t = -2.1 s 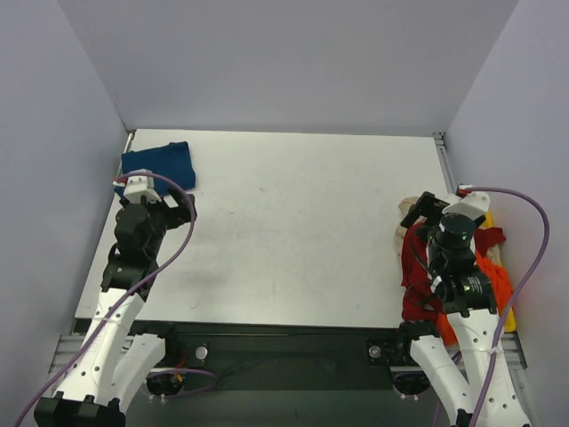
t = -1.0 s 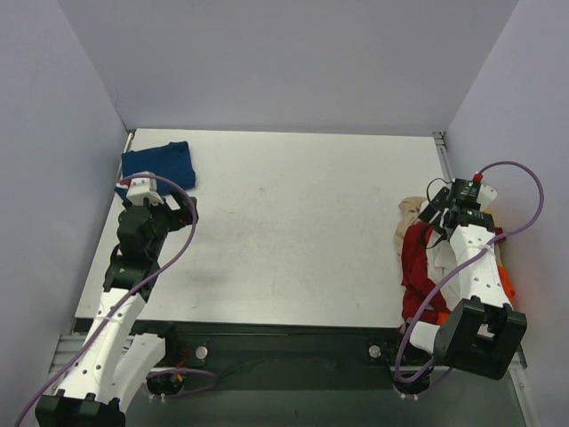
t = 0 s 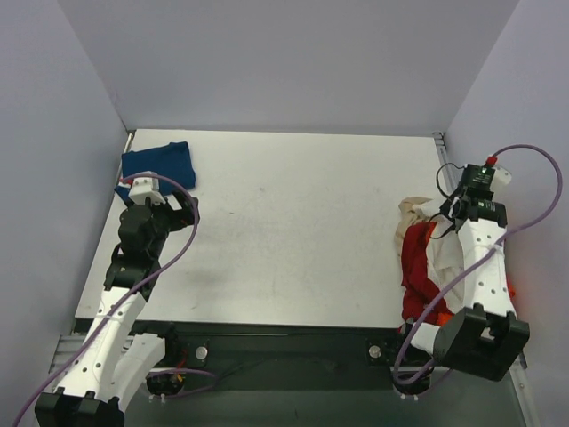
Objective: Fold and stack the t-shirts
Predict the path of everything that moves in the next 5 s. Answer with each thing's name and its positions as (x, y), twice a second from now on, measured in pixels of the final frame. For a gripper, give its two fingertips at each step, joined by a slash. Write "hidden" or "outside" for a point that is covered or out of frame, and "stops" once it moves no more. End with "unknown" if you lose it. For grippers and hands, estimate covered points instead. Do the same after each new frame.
white t-shirt: (454, 253) (447, 223) (373, 189) (332, 216) (296, 241) (299, 240) (299, 240) (299, 240) (299, 240) (297, 239) (288, 238)
robot's left gripper: (165, 203)/(196, 198) (166, 203)/(197, 198) (166, 201)/(196, 196) (163, 201)/(194, 196) (181, 209)/(210, 206) (207, 232)/(230, 231) (216, 251)/(238, 251) (222, 252)/(240, 252) (232, 249)/(236, 249) (231, 242)/(231, 242) (201, 197)/(201, 197)
robot's right gripper: (449, 211)/(450, 212) (459, 151)/(460, 151) (365, 97)/(365, 96) (319, 81)/(320, 81) (350, 184)/(365, 189) (352, 189)/(371, 195) (351, 189)/(370, 194) (351, 189)/(370, 194) (350, 190)/(369, 196) (347, 193)/(366, 197) (335, 211)/(352, 212)

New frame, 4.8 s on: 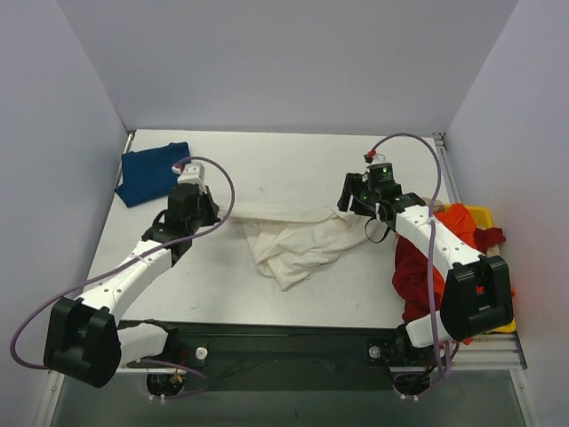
white t-shirt: (293, 238) (281, 238) (278, 237) (275, 235) (274, 236) (272, 238) (272, 238) (272, 238) (272, 238) (272, 238) (273, 210)
robot's left gripper: (216, 206)/(216, 206) (199, 197)/(199, 197) (198, 198)/(198, 198) (188, 196)/(188, 196) (185, 198)/(185, 198) (189, 200)/(189, 200) (190, 201)/(190, 201) (190, 201)/(190, 201) (190, 201)/(190, 201) (190, 201)/(190, 201) (174, 162)/(174, 162)
robot's right gripper: (340, 204)/(357, 206) (334, 215)/(352, 216) (326, 218)/(334, 218) (351, 190)/(351, 190) (368, 200)/(382, 201) (301, 215)/(313, 211) (293, 218)/(304, 214) (300, 220)/(306, 218) (306, 219)/(308, 219) (330, 209)/(330, 209) (387, 158)/(387, 158)

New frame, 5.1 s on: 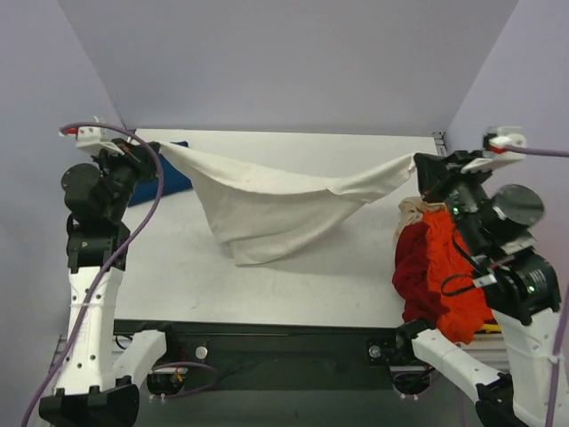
white t-shirt: (274, 200) (304, 209) (289, 215) (288, 164) (297, 186) (288, 238) (264, 221) (267, 206) stops
robot's left gripper: (155, 143)/(155, 143) (108, 116)/(108, 116) (168, 116)/(168, 116) (140, 109)/(140, 109) (72, 88)/(72, 88) (143, 84)/(143, 84) (186, 175)/(203, 167) (193, 196)/(211, 189) (193, 206)/(213, 200) (207, 212)/(228, 209) (213, 206)/(233, 203)
robot's right gripper: (416, 153)/(416, 153) (497, 137)/(497, 137) (400, 89)/(400, 89) (439, 83)/(439, 83) (523, 103)/(524, 103) (409, 43)/(409, 43) (352, 144)/(376, 147) (314, 167)/(339, 169) (317, 194)/(340, 199) (336, 199)/(357, 207) (343, 198)/(363, 207)

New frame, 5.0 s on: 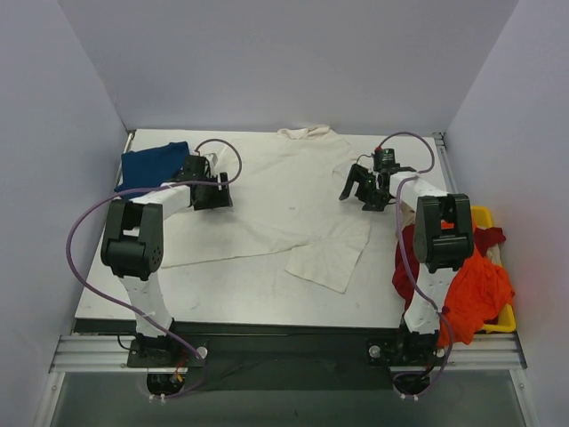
robot's left gripper: (212, 206)/(232, 204) (224, 199)/(243, 197) (194, 218)/(217, 213) (156, 247)/(169, 237) (160, 252)/(169, 245) (162, 257)/(170, 250) (166, 257)/(172, 253) (172, 254)/(172, 254) stops
robot's right gripper: (342, 198)/(362, 207) (351, 200)/(370, 210) (353, 203)/(373, 213) (349, 203)/(368, 213) (349, 202)/(368, 212) (349, 204)/(368, 213) (349, 203)/(368, 213) (339, 207)/(360, 214) (330, 242)/(353, 244) (341, 284)/(356, 284) (343, 291)/(354, 292)

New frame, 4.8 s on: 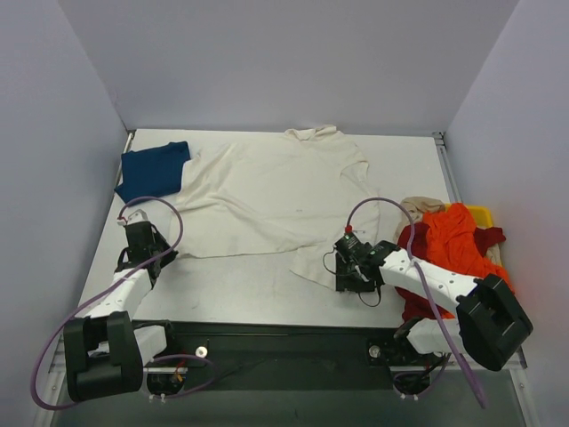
white t-shirt: (279, 203) (279, 203) (282, 208) (285, 216) (286, 219) (284, 214) (282, 207) (281, 199) (281, 195) stops
robot's left gripper: (172, 252)/(172, 252) (172, 251)/(172, 251) (169, 246)/(169, 245) (166, 249)/(166, 249) (174, 258)/(174, 258) (178, 239)/(178, 239) (179, 225)/(179, 225) (176, 205)/(176, 205) (174, 199)/(174, 199) (174, 197)/(175, 197) (175, 192)/(188, 182)
robot's right gripper: (342, 290)/(355, 291) (344, 291)/(345, 291) (354, 303)/(354, 303) (358, 312)/(359, 312) (363, 311)/(363, 311) (362, 268)/(362, 268) (358, 228)/(358, 228) (353, 193)/(353, 193) (355, 178)/(355, 178) (352, 174)/(352, 174) (341, 167)/(364, 170)

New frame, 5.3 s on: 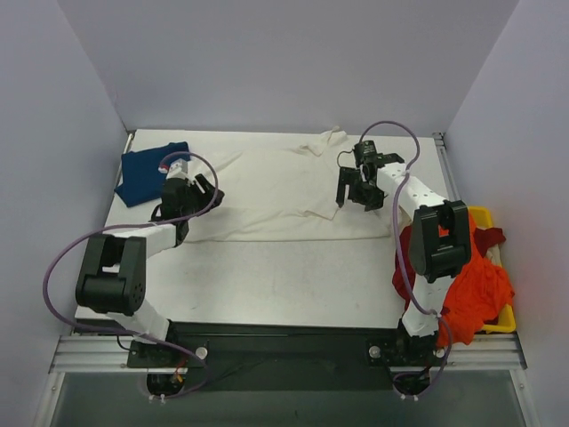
white t-shirt: (281, 194) (283, 194) (284, 201) (284, 205) stops
robot's left gripper: (208, 199)/(223, 192) (211, 214)/(223, 205) (209, 224)/(220, 215) (203, 229)/(217, 220) (196, 227)/(213, 220) (197, 233)/(214, 226) (196, 233)/(213, 226) (196, 233)/(213, 226) (196, 233)/(213, 226) (200, 231)/(218, 225) (213, 226)/(231, 220)
robot's right gripper: (341, 205)/(363, 208) (338, 223)/(359, 228) (342, 235)/(362, 240) (335, 246)/(356, 249) (329, 233)/(339, 234) (329, 233)/(333, 233) (326, 223)/(326, 223) (314, 209)/(314, 209) (302, 201)/(309, 201) (298, 197)/(316, 198) (325, 219)/(343, 223)

